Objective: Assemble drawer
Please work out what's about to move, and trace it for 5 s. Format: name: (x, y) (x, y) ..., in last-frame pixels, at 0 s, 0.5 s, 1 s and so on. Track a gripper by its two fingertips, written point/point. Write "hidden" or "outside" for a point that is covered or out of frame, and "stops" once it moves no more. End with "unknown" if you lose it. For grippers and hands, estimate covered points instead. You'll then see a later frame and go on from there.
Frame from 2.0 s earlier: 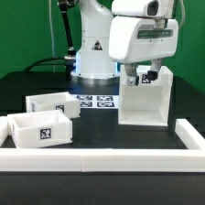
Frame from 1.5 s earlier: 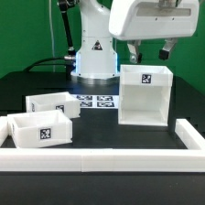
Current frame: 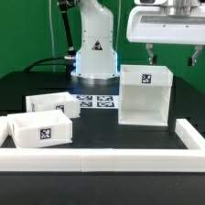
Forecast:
white drawer housing: (145, 95) (145, 95) (145, 95) (145, 95) (143, 95) (142, 95) (141, 102) (137, 111) (135, 115) (137, 113) (146, 113)
gripper: (158, 64)/(188, 66) (157, 68)/(187, 69) (154, 78)/(183, 78) (160, 78)/(177, 78) (165, 76)/(167, 76) (165, 76)/(166, 76) (165, 82)/(167, 82) (165, 90)/(167, 90) (165, 94)/(168, 94) (168, 93)/(170, 93) (168, 96)/(170, 96)

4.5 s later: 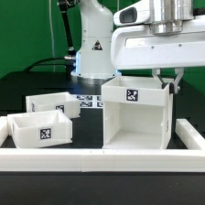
white drawer housing: (137, 113) (146, 113) (154, 113) (162, 113) (166, 115) (170, 116) stops
gripper: (168, 93)/(170, 93) (168, 96)/(170, 96) (172, 94)/(174, 95) (170, 97)/(171, 97) (170, 99)/(171, 99) (181, 105)/(182, 105) (179, 104)/(184, 106) (167, 88)/(189, 89) (163, 71)/(190, 69) (130, 71)/(167, 69) (122, 72)/(157, 69)

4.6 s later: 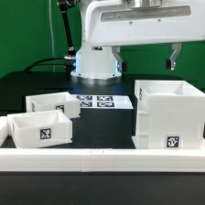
white drawer tray with knob: (40, 129) (40, 129) (40, 129) (40, 129) (40, 129) (40, 129) (41, 129) (43, 128) (43, 128) (50, 120) (56, 121)
gripper: (128, 70)/(165, 69) (108, 72)/(142, 69) (64, 85)/(97, 82) (57, 91)/(89, 87) (47, 111)/(78, 107) (47, 124)/(76, 120) (51, 128)/(74, 125) (61, 126)/(64, 126) (61, 126)/(63, 126) (69, 115)/(71, 115) (69, 115)/(70, 114)

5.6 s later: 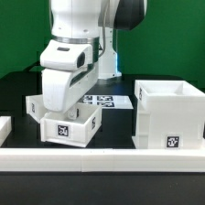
white drawer tray with knob: (71, 124) (85, 125) (96, 128) (105, 131) (111, 132) (116, 134) (120, 135) (122, 135) stops
gripper: (73, 116)/(74, 116) (76, 117)/(76, 116) (93, 122)/(93, 121) (92, 123)/(92, 122) (101, 126)/(101, 125) (103, 128)/(103, 127) (107, 129)/(107, 128) stops

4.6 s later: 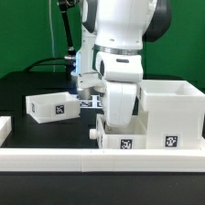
white drawer tray with knob: (124, 136) (122, 137) (121, 137) (120, 137) (121, 137) (122, 137) (123, 137) (127, 137) (129, 138) stops
gripper: (108, 130)/(108, 129) (108, 130)/(108, 129) (111, 130)/(111, 129) (111, 131)/(111, 130) (110, 130)/(110, 130) (110, 131)/(110, 130) (108, 130)/(108, 129) (114, 130)/(114, 129) (115, 131)/(115, 130) (115, 133)/(114, 121) (109, 110)/(107, 100)

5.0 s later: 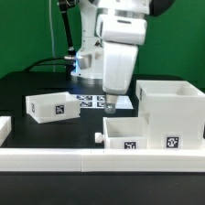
white drawer tray with knob: (128, 139) (128, 139) (128, 139) (128, 139) (128, 139) (128, 139) (128, 139) (132, 138) (143, 138) (162, 138) (162, 138)
gripper: (109, 110)/(107, 100) (74, 114)/(73, 103) (54, 133)/(54, 119) (66, 140)/(69, 124) (80, 142)/(85, 125) (89, 144)/(93, 127) (95, 145)/(97, 128) (106, 149)/(105, 132) (113, 150)/(110, 133) (137, 149)/(130, 131) (122, 147)/(118, 130)

